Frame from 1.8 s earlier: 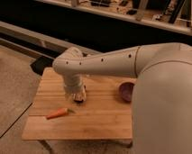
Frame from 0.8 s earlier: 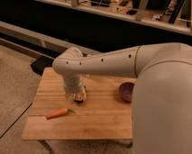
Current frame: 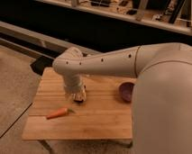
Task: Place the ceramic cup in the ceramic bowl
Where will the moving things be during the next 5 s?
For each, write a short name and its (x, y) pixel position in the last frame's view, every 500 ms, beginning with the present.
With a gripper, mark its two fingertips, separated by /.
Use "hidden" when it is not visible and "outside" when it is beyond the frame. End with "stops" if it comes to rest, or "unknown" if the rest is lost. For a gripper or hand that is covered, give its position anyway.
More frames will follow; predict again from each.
robot's right gripper: (67, 101)/(86, 99) (67, 101)/(86, 99) (68, 98)/(86, 96) (79, 80)/(96, 79) (90, 67)/(106, 69) (96, 60)/(112, 63) (99, 62)/(114, 64) (97, 63)/(111, 65) (97, 64)/(110, 64) (97, 66)/(110, 67) (96, 68)/(110, 68)

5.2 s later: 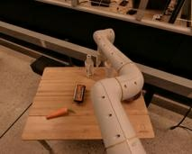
white ceramic cup: (111, 68) (111, 68) (110, 68) (108, 69) (105, 69) (103, 70) (103, 70) (104, 71) hidden hidden (115, 77)
robot's right gripper: (97, 68)/(110, 68) (97, 69)/(109, 68) (101, 70)/(104, 70) (102, 72)/(103, 72) (101, 73)/(102, 73) (98, 71)/(99, 71) (97, 71)/(98, 70) (99, 73)/(100, 72) (99, 74)/(101, 74) (102, 75)/(103, 75) (107, 78)/(109, 77)

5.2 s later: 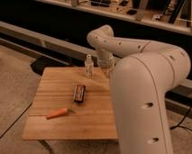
white ceramic cup: (115, 77) (120, 82) (124, 86) (126, 87) (128, 88) (130, 88) hidden hidden hidden hidden hidden
robot's right gripper: (110, 79)/(111, 78) (115, 81)/(116, 81) (119, 84)/(120, 83) (121, 84)/(122, 84) (121, 84)/(123, 84) (124, 85)/(125, 85) (125, 88)/(126, 88) (120, 88)/(129, 87) (116, 88)/(132, 87) (116, 89)/(132, 88) (117, 87)/(132, 85)

